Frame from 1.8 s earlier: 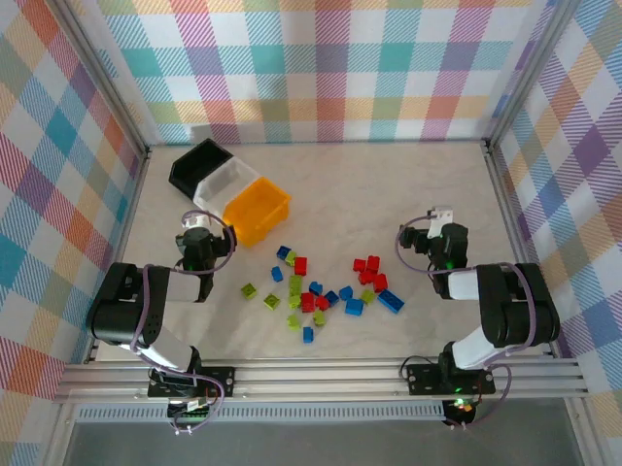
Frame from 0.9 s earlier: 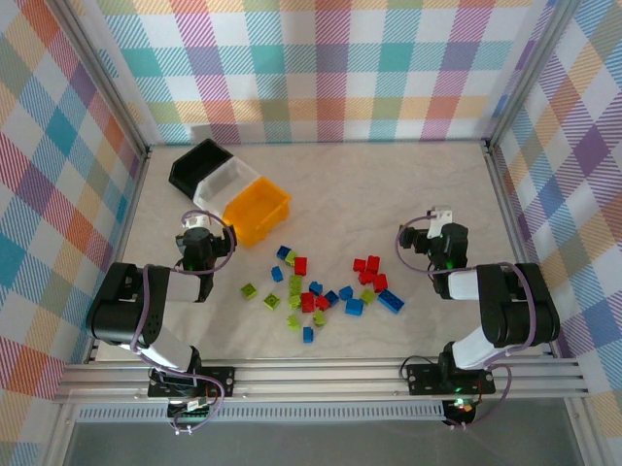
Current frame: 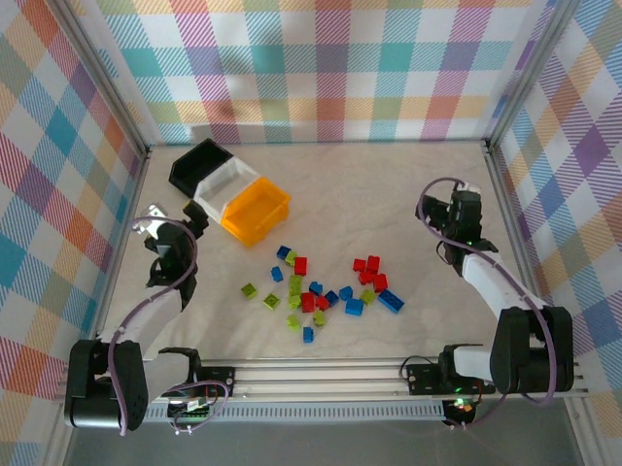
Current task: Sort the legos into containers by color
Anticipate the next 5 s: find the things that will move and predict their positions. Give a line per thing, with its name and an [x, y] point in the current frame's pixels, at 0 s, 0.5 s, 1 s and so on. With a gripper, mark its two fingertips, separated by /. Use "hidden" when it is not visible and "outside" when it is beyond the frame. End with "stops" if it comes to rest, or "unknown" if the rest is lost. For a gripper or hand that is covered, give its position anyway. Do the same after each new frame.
black bin: [200, 169] [200, 169] [200, 169] [200, 169] [206, 185] [240, 205] [248, 209] stops
white bin: [226, 189] [226, 189] [226, 189] [226, 189] [244, 197] [283, 206] [292, 208] stops
orange bin: [256, 211] [256, 211] [256, 211] [256, 211] [281, 210] [325, 207] [334, 206] stops
small blue brick: [284, 252] [284, 252] [284, 252] [284, 252] [294, 250] stops
robot's left gripper: [159, 227]/[186, 205] [175, 218]/[192, 192] [239, 205]/[265, 195] [248, 218]/[274, 215] [287, 216]/[312, 214] [361, 198]/[385, 194] [365, 197]/[391, 194] [321, 191]/[349, 194] [267, 181]/[304, 189] [208, 246]/[248, 242] [207, 249]/[245, 243]
robot's right gripper: [428, 201]/[460, 213] [419, 210]/[441, 226] [386, 215]/[414, 223] [384, 221]/[416, 225] [385, 221]/[417, 226] [393, 221]/[426, 229] [388, 221]/[416, 233] [367, 216]/[397, 223] [349, 209]/[379, 214] [348, 205]/[371, 207] [352, 209]/[361, 209]

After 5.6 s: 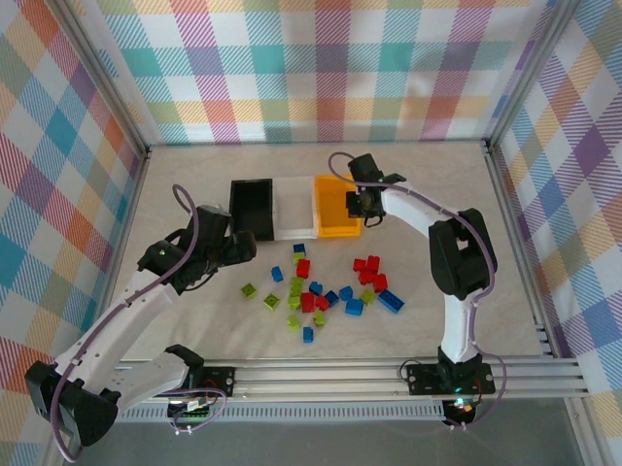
black bin: [252, 210] [257, 209] [264, 208] [270, 208] stops
white bin: [294, 208] [300, 208] [306, 208] [313, 209] stops
orange bin: [337, 206] [343, 207] [350, 208] [356, 209] stops
medium blue brick: [354, 307] [354, 307] [354, 307] [354, 307] [355, 309] [356, 312] [356, 314] hidden [355, 208] [355, 206] hidden
robot's left gripper: [207, 250]/[245, 242] [208, 250]/[245, 243] [209, 250]/[246, 242] [214, 254]/[250, 245] [216, 256]/[251, 247] [217, 258]/[252, 248] [218, 258]/[253, 249] [217, 261]/[250, 249] [216, 271]/[248, 257] [217, 272]/[249, 258] [220, 281]/[250, 269]
robot's right gripper: [357, 209]/[361, 209] [375, 215]/[379, 215] [359, 208]/[392, 210] [363, 279]/[391, 275] [338, 307]/[359, 295] [341, 309]/[357, 299] [348, 311]/[357, 307] [345, 242]/[355, 239] [344, 205]/[362, 202] [338, 188]/[373, 182] [357, 195]/[391, 195]

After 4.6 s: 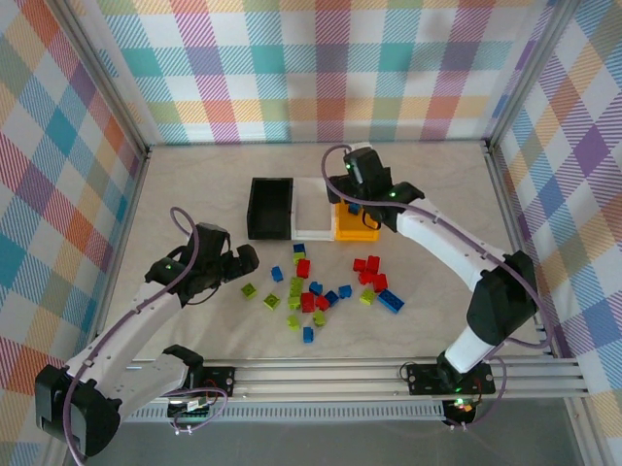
small green brick: [249, 290] [249, 290] [249, 290] [245, 294] hidden [268, 223] stops
robot's left gripper: [217, 272]/[249, 258] [223, 288]/[251, 277] [237, 292]/[257, 284] [239, 292]/[248, 288] [246, 235]/[255, 230] [255, 208]/[271, 202] [244, 206]/[274, 193] [235, 259]/[263, 242] [231, 263]/[257, 244] stops
robot's right gripper: [338, 182]/[374, 176] [353, 199]/[387, 199] [356, 213]/[390, 213] [357, 215]/[391, 215] [359, 223]/[393, 224] [360, 226]/[394, 228] [366, 244]/[395, 248] [371, 292]/[395, 293] [371, 299]/[397, 300] [373, 313]/[391, 313] [374, 315]/[384, 314]

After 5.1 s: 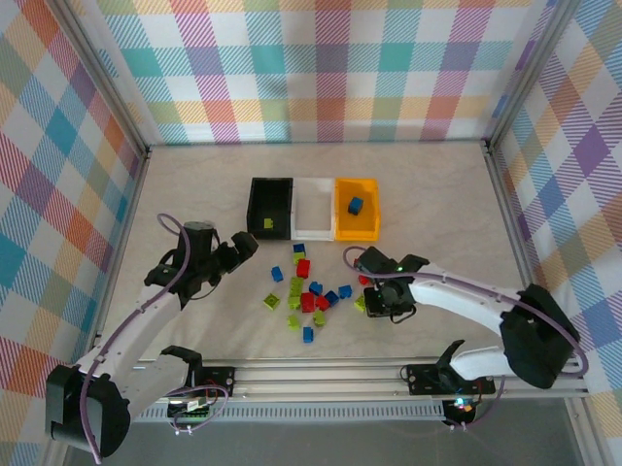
small green brick: [271, 302] [271, 302] [271, 302] [271, 302] [271, 302] [270, 303] [273, 304] [279, 305] [278, 320] [274, 344] hidden
robot's left gripper: [228, 264]/[252, 244] [231, 267]/[253, 246] [224, 272]/[249, 255] [247, 286]/[275, 281] [253, 295]/[280, 296] [259, 299]/[276, 300] [262, 267]/[275, 266] [259, 220]/[281, 217] [257, 296]/[280, 295] [264, 310]/[289, 307] [254, 340]/[282, 343]
robot's right gripper: [374, 310]/[384, 309] [359, 221]/[369, 221] [342, 198]/[363, 199] [339, 214]/[365, 214] [350, 234]/[377, 235] [352, 233]/[380, 234] [355, 235]/[382, 237] [358, 242]/[386, 244] [358, 249]/[386, 251] stops

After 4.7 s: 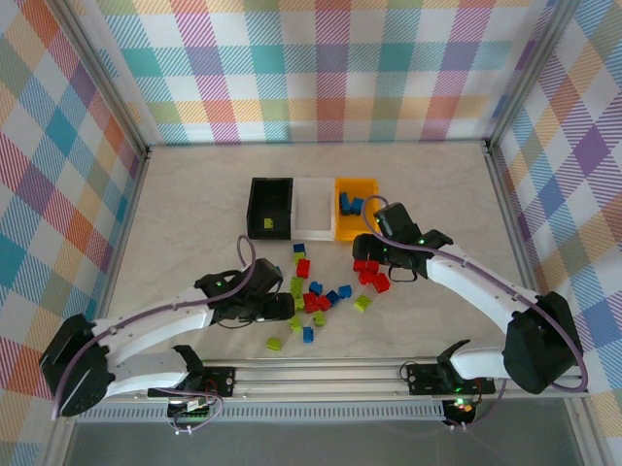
small green brick: [274, 344] hidden hidden hidden hidden [278, 212] [279, 209] stops
robot's left gripper: [261, 311]/[288, 309] [255, 345]/[282, 349] [264, 342]/[279, 344] [263, 295]/[274, 293] [263, 212]/[274, 210] [261, 208]/[285, 202] [242, 238]/[274, 226] [240, 277]/[271, 265] stops
robot's right gripper: [359, 249]/[387, 251] [360, 251]/[387, 253] [361, 251]/[389, 253] [362, 251]/[390, 254] [363, 250]/[391, 253] [364, 252]/[393, 255] [325, 272]/[349, 268] [339, 281]/[357, 279] [337, 288]/[354, 286] [342, 290]/[352, 288] [346, 229]/[356, 229]

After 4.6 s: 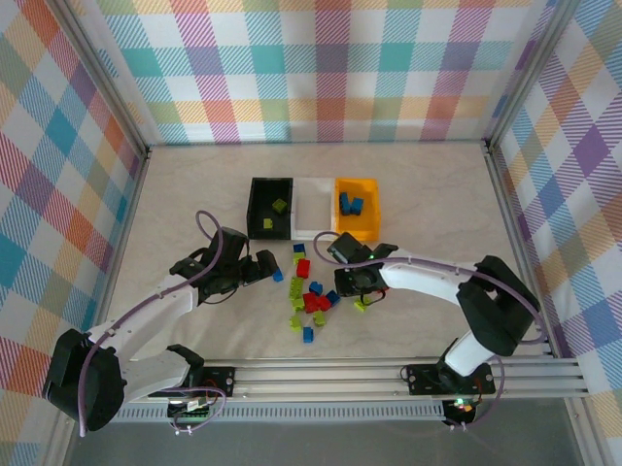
robot's left gripper: [239, 277]/[269, 264] [242, 277]/[271, 264] [240, 278]/[268, 265] [265, 273]/[290, 267] [277, 319]/[298, 320] [279, 323]/[305, 324] [278, 327]/[300, 327] [272, 333]/[288, 333] [273, 324]/[282, 325] [262, 222]/[270, 221] [264, 201]/[279, 199]
robot's right gripper: [343, 287]/[352, 286] [349, 209]/[358, 210] [344, 204]/[366, 205] [348, 233]/[373, 234] [360, 252]/[384, 253] stops

